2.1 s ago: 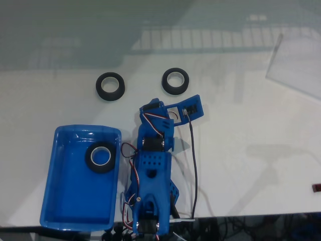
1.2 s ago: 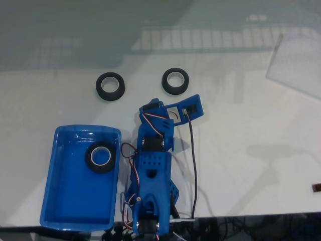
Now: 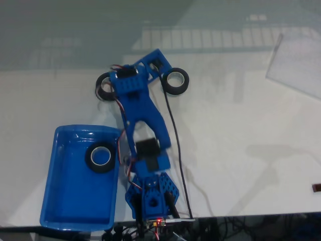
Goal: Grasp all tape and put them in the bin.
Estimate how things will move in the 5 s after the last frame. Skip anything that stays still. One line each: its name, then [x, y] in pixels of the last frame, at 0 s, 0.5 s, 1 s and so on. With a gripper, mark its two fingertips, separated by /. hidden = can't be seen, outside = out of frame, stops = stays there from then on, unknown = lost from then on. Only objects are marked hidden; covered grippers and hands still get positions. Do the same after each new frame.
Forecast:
black tape roll: [110, 86] [110, 86] [111, 87] [112, 89] [99, 101] [82, 116] [68, 131] [67, 141] [66, 152] [67, 163] [67, 166]
gripper: [129, 92]/[119, 76] [124, 96]/[115, 83] [122, 97]/[113, 86] [121, 98]/[120, 96] [119, 91]/[118, 89] [101, 95]/[98, 92] [83, 141]/[79, 140] [81, 152]/[78, 151] [81, 152]/[70, 149] [78, 142]/[60, 134] [124, 74]/[124, 57]

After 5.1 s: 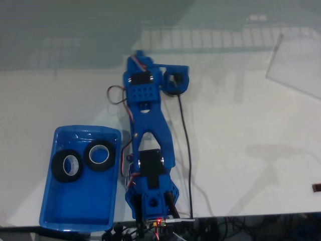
black tape roll: [67, 166] [67, 166] [67, 166] [67, 166] [67, 166] [67, 166] [67, 166] [67, 166] [67, 166] [73, 167] [80, 169]
black tape roll: [176, 81] [176, 81] [176, 81] hidden hidden [133, 51] [78, 108] [80, 138] [85, 146] [89, 150] [92, 152]
gripper: [139, 72]/[142, 56] [163, 88]/[172, 75] [165, 87]/[175, 75] [165, 90]/[169, 86] [166, 92]/[168, 90] [134, 64]/[134, 61] [92, 113]/[89, 112] [96, 135]/[92, 135] [100, 139]/[97, 139] [99, 136]/[79, 135] [94, 118]/[73, 112]

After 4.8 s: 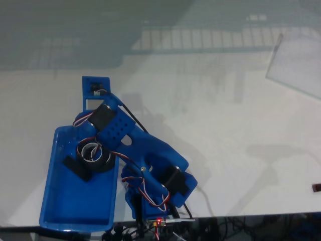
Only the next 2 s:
black tape roll: [77, 168] [85, 171] [92, 172] [95, 173] [97, 173]
gripper: [97, 133]/[75, 130] [108, 82]/[96, 69] [144, 70]/[144, 70] [150, 87]/[150, 87] [151, 97]/[151, 97]

